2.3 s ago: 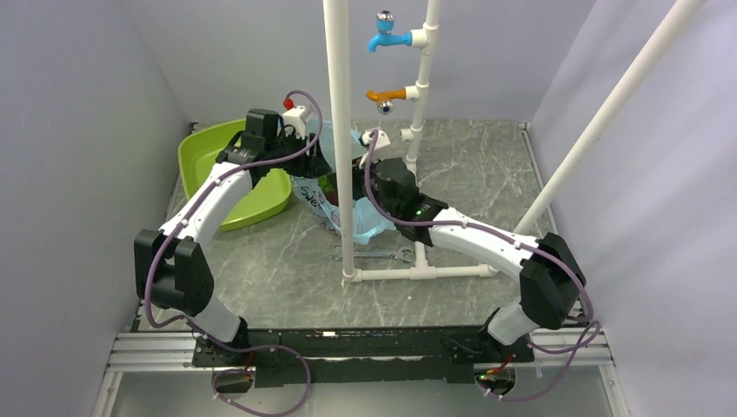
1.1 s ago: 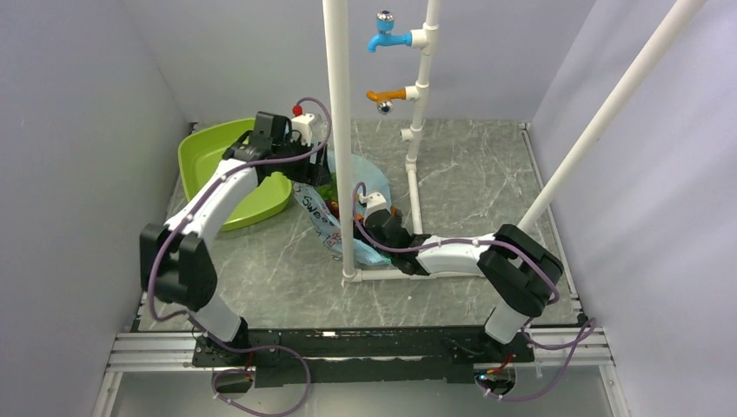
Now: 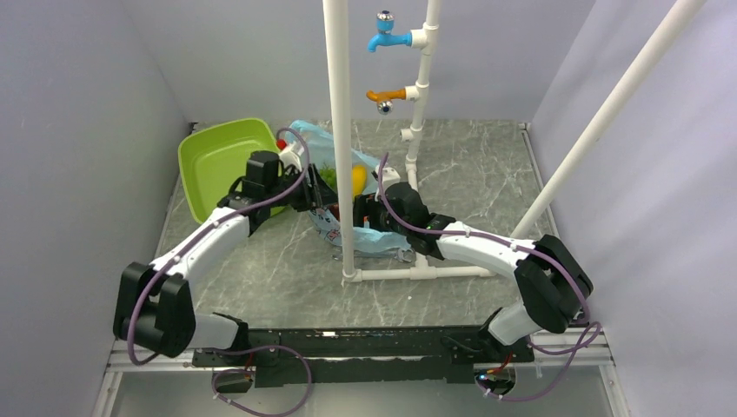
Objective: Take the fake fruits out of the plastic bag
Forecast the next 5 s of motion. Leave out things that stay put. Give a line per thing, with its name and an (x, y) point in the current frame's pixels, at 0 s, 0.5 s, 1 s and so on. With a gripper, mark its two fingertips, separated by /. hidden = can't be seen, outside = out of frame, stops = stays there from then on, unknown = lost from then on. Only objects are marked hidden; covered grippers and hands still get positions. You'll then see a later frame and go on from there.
light blue plastic bag: (347, 194) (350, 198) (347, 213) (351, 215) (356, 215) stops
fake orange: (357, 215) (354, 215) (354, 219) (355, 218) (356, 218) (356, 216) (356, 215) hidden hidden (349, 197) (325, 215)
yellow fake mango: (355, 180) (355, 184) (352, 192) (351, 195) (351, 194) (352, 194) (351, 194) hidden hidden hidden (354, 189)
green fake grapes: (330, 180) (332, 187) (335, 196) (335, 198) (334, 195) hidden hidden hidden hidden hidden hidden
robot's left gripper: (330, 202)/(342, 199) (331, 229)/(343, 228) (322, 251)/(335, 251) (312, 248)/(335, 249) (331, 224)/(349, 227) (341, 215)/(364, 217) (343, 209)/(366, 214) (341, 215)/(367, 222) (343, 210)/(366, 216) (344, 202)/(367, 209) (320, 226)/(342, 234)
robot's right gripper: (345, 223)/(367, 217) (360, 207)/(380, 203) (356, 235)/(362, 233) (370, 242)/(374, 241) (373, 242)/(377, 241) (367, 239)/(385, 233) stops

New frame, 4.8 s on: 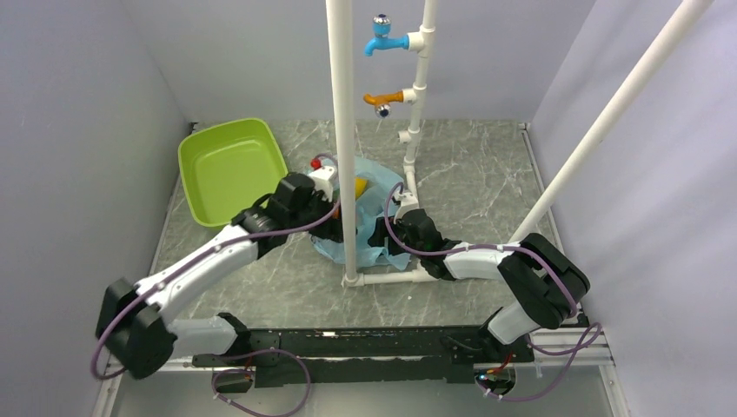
fake orange: (339, 214) (295, 218) (244, 211) (240, 189) (248, 192) (271, 190) (261, 192) stops
robot's left gripper: (334, 223)/(356, 230) (284, 226)/(309, 230) (238, 210)/(262, 201) (235, 192)/(255, 181) (231, 197)/(256, 183) (245, 212)/(271, 201) (307, 237)/(330, 242) (337, 225)/(353, 228) (334, 205)/(356, 209) (314, 199)/(343, 206) (313, 208)/(338, 215)
robot's right gripper: (369, 240)/(388, 235) (367, 238)/(389, 231) (358, 218)/(384, 209) (366, 218)/(392, 208) (368, 228)/(394, 217) (364, 233)/(389, 222) stops

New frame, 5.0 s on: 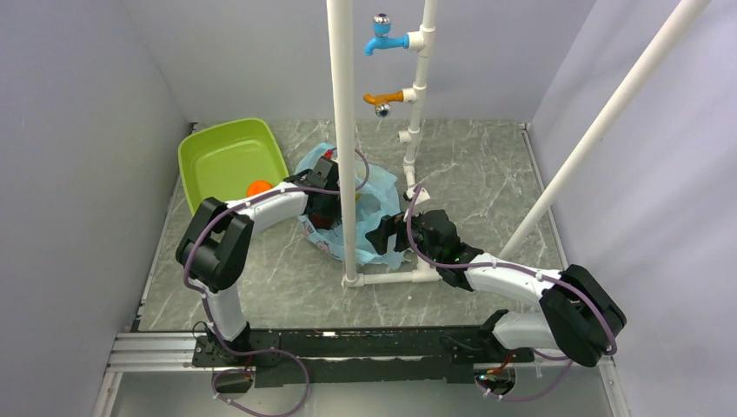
dark red fake apple: (322, 217) (326, 211) (328, 214) (264, 224) (235, 209) (231, 203) (234, 206) (235, 205) hidden (234, 203) (235, 203)
robot's left gripper: (314, 208)/(337, 214) (319, 201)/(342, 207) (322, 202)/(345, 207) (243, 208)/(270, 204) (216, 213)/(234, 198) (222, 205)/(238, 190) (224, 212)/(245, 193) (216, 203)/(240, 186) (260, 216)/(285, 207) (319, 219)/(342, 220) (342, 207)/(364, 209)

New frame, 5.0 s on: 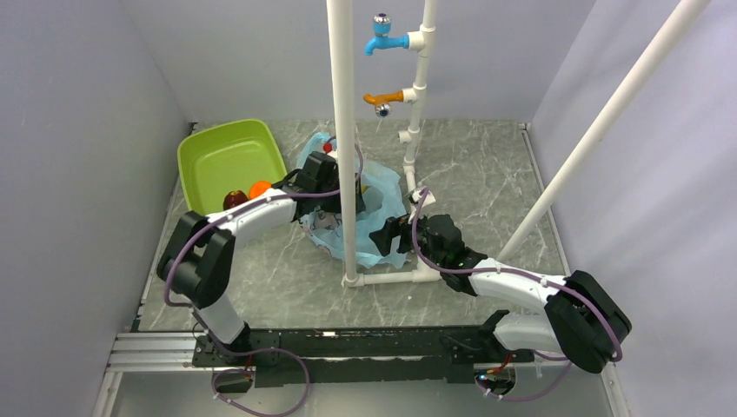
yellow fake mango: (352, 191) hidden hidden hidden (351, 184) (350, 183) (342, 207) (289, 196) (227, 190) (214, 202) (217, 207)
robot's left gripper: (342, 206)/(365, 208) (339, 198)/(366, 202) (341, 188)/(366, 191) (347, 189)/(366, 192) (344, 188)/(360, 191) (336, 199)/(352, 202) (330, 222)/(345, 227) (276, 212)/(294, 213) (215, 207)/(233, 200) (210, 212)/(227, 203) (207, 215)/(230, 203)

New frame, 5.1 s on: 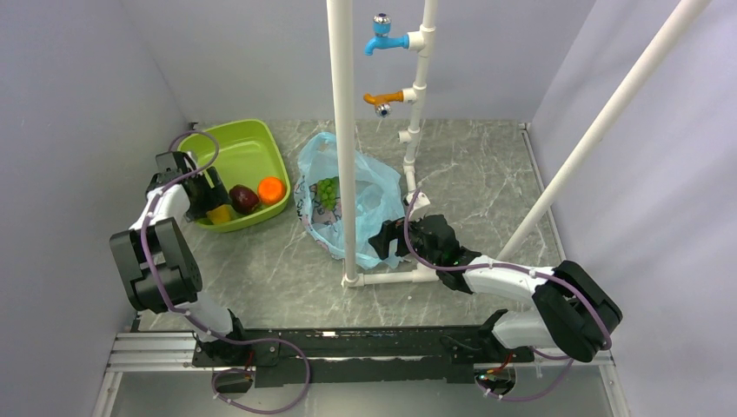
green fake grapes: (327, 192) (327, 192) (327, 192) (327, 192) hidden hidden (328, 199) (324, 194) (323, 194) (326, 202) (333, 212)
robot's left gripper: (206, 214)/(230, 202) (232, 206)/(259, 200) (286, 218)/(310, 217) (330, 210)/(349, 210) (331, 205)/(351, 207) (322, 192)/(345, 196) (319, 179)/(344, 185) (312, 180)/(334, 184) (319, 182)/(326, 183) (320, 192)/(327, 193) (328, 208)/(334, 209)

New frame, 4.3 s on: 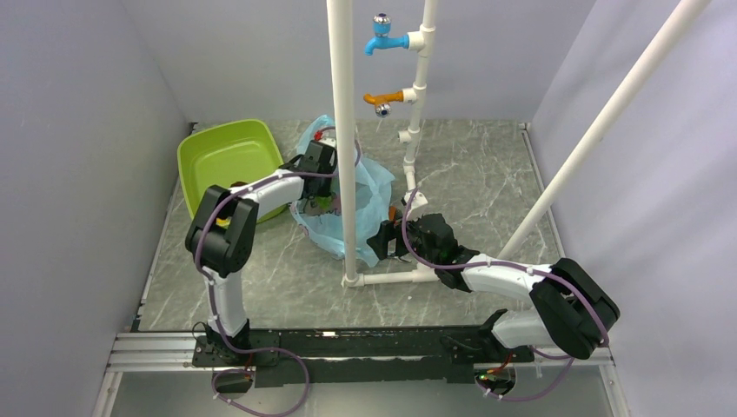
green fake grapes: (324, 199) (331, 209) (342, 217) (349, 209) (331, 221) (260, 211) (244, 207) (240, 166) (248, 159) (255, 160) (257, 164)
robot's left gripper: (318, 189)/(325, 190) (327, 202)/(334, 202) (337, 212)/(343, 213) (345, 211)/(349, 210) (331, 209)/(334, 208) (249, 203)/(257, 202) (236, 206)/(243, 204) (241, 167)/(245, 163) (249, 165)/(253, 161) (251, 170)/(263, 159) (243, 158)/(262, 149)

